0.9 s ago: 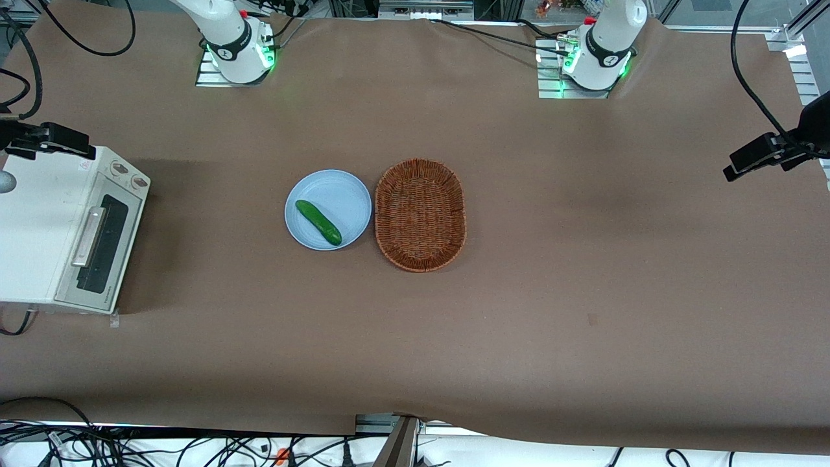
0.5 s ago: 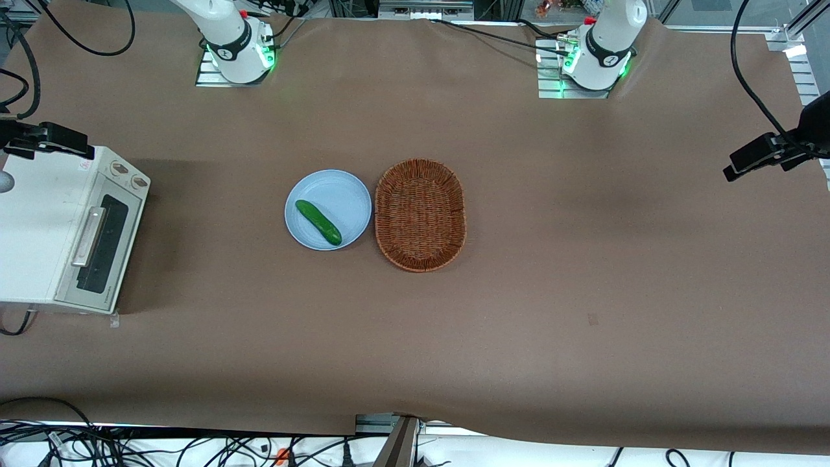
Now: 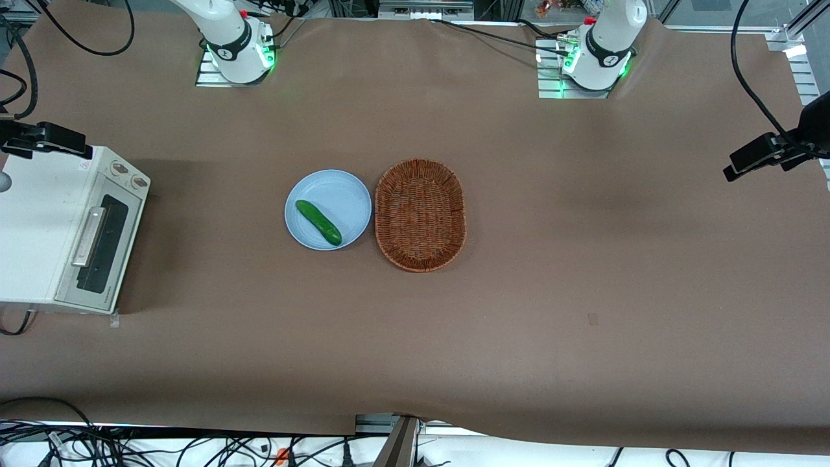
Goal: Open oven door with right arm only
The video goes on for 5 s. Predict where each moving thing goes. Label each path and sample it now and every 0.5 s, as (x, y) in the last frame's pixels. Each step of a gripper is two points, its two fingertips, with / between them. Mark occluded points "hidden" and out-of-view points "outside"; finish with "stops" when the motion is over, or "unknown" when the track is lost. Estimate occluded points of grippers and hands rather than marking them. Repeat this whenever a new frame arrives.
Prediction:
gripper: (34, 153)/(88, 153) (36, 150)/(90, 150) (43, 149)/(96, 149) (92, 167)/(139, 165) (138, 188)/(162, 186) (148, 206)/(148, 206) (116, 215)/(116, 215) (97, 216)/(97, 216) stops

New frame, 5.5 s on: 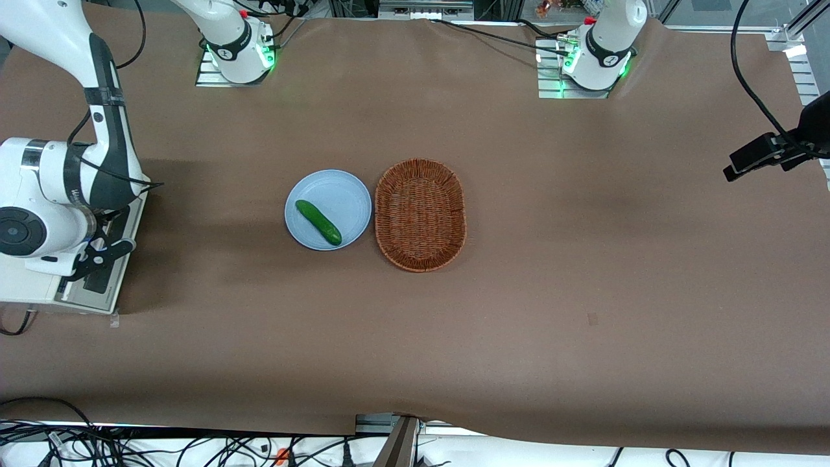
toaster oven door: (105, 245) (122, 246) (143, 250) (154, 254) stops
gripper: (104, 221)/(104, 221) (142, 229)/(142, 229) (179, 241)/(179, 241) (193, 247)/(194, 247) (199, 250)/(200, 250) (206, 250)/(206, 250) (216, 248)/(216, 248) (169, 250)/(191, 244) (116, 226)/(155, 215) (73, 201)/(120, 198) (48, 187)/(96, 190)

